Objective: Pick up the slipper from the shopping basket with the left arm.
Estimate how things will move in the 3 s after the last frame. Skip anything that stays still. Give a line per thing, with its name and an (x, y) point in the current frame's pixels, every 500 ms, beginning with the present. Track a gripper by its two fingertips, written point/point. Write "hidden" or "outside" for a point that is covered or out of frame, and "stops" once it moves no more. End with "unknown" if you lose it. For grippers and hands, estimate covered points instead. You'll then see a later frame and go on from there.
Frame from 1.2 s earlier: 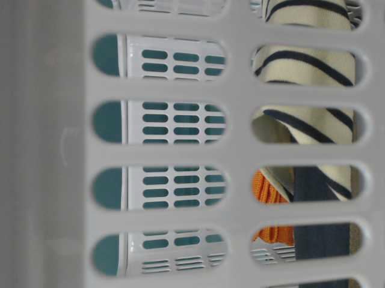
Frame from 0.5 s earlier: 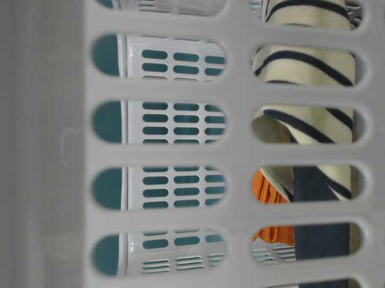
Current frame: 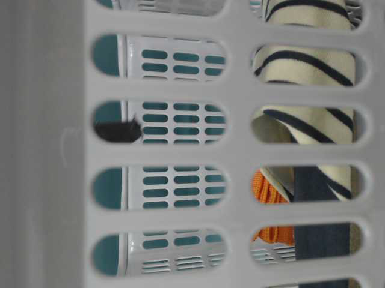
cream and navy striped slipper: (316, 138) (319, 139) (322, 139) (262, 142) (96, 142) (72, 147) (71, 147)
left gripper: (120, 90)/(141, 132) (211, 86)/(219, 119) (301, 81)/(297, 106) (253, 92)/(250, 101) (82, 93)/(81, 102) (55, 96)/(54, 105) (54, 96)/(53, 105)

